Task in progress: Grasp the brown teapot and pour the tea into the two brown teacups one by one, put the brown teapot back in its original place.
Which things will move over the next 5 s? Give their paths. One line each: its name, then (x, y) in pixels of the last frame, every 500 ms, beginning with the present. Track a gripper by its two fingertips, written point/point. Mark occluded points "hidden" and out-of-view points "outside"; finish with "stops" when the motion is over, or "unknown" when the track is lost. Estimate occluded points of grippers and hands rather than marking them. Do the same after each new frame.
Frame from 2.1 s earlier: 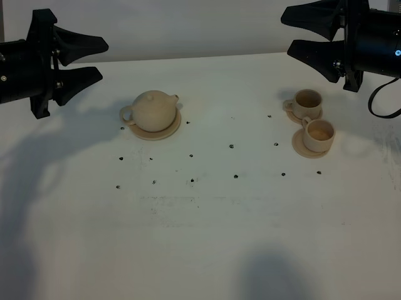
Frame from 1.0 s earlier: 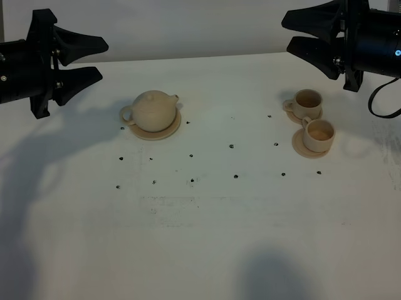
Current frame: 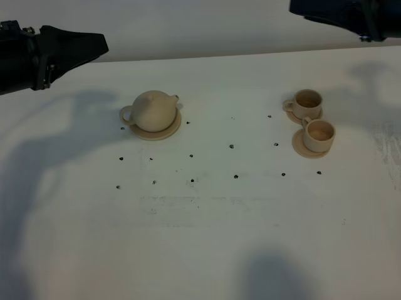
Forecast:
left gripper: (104, 41)/(107, 47) (112, 65)/(123, 72) (112, 71)/(123, 79) (103, 74)/(116, 83) (86, 85)/(100, 95) (77, 87)/(91, 100) (72, 78)/(86, 93) (70, 77)/(82, 93) (80, 87)/(90, 104) (98, 91)/(104, 107) (102, 92)/(105, 106)
right gripper: (290, 6)/(305, 14) (356, 34)/(359, 43) outside outside outside outside outside outside outside outside outside

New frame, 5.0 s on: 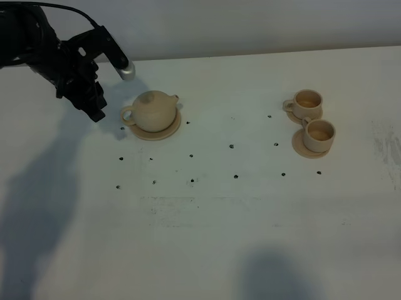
left gripper: (102, 92)/(105, 106) (108, 89)/(112, 103) (113, 102)/(117, 116) (116, 105)/(120, 115) (119, 108)/(124, 115) (122, 111)/(127, 115) (124, 115)/(131, 114) (127, 118)/(134, 114) (130, 121)/(138, 114) (132, 124)/(142, 113) (135, 127)/(145, 113)

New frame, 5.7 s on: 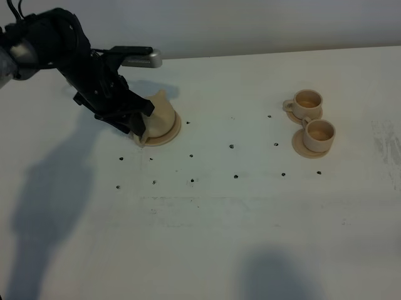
left gripper: (139, 132)/(150, 112) (135, 133)/(152, 117) (133, 135)/(154, 120) (134, 136)/(154, 123) (135, 137)/(155, 125) (136, 138)/(156, 127) (138, 139)/(157, 130) (141, 138)/(160, 130) (143, 136)/(162, 128) (141, 133)/(158, 127) (139, 131)/(151, 129)

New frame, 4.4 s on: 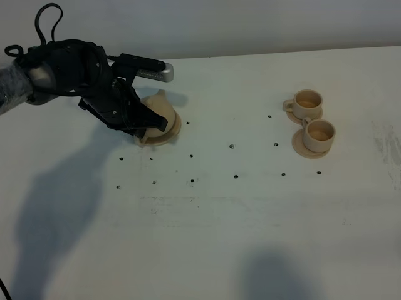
brown teapot: (154, 117) (155, 116) (157, 101) (179, 78) (213, 61) (232, 61) (250, 63) (262, 65) (267, 64) (273, 66) (279, 67)
left gripper: (142, 133)/(159, 127) (140, 132)/(152, 130) (137, 117)/(146, 118) (155, 93)/(162, 95) (187, 74)/(193, 77) (206, 70)/(211, 73) (225, 68)/(229, 72) (237, 68)/(240, 72) (241, 65)/(244, 69) (247, 65)/(249, 69) (253, 64)/(254, 69)

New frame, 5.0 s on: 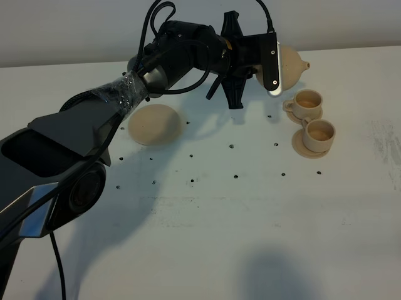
brown teapot: (279, 67) (277, 70) (273, 74) (279, 69) (280, 68) (279, 69) (282, 71) stops
left gripper: (253, 64)/(254, 69) (250, 65)/(251, 70) (247, 67)/(248, 72) (253, 62)/(254, 67) (254, 60)/(256, 65) (254, 59)/(255, 64) (259, 59)/(259, 64) (261, 58)/(262, 63) stops

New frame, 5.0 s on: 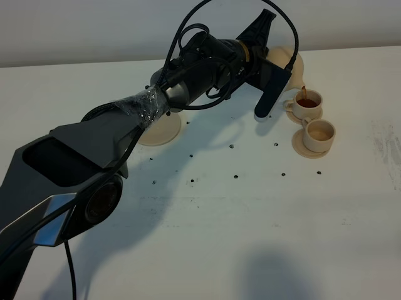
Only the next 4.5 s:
brown teapot: (283, 69) (282, 69) (281, 68) (281, 66) (280, 65) (280, 65) (282, 63) (282, 64) (280, 67) (266, 63)
left gripper: (261, 56)/(262, 61) (261, 55)/(262, 60) (261, 54)/(261, 59) (260, 52)/(261, 57) (260, 52)/(260, 57) (259, 51)/(260, 56) (262, 50)/(262, 55) (261, 51)/(261, 56) (256, 57)/(257, 62) (241, 59)/(243, 64)

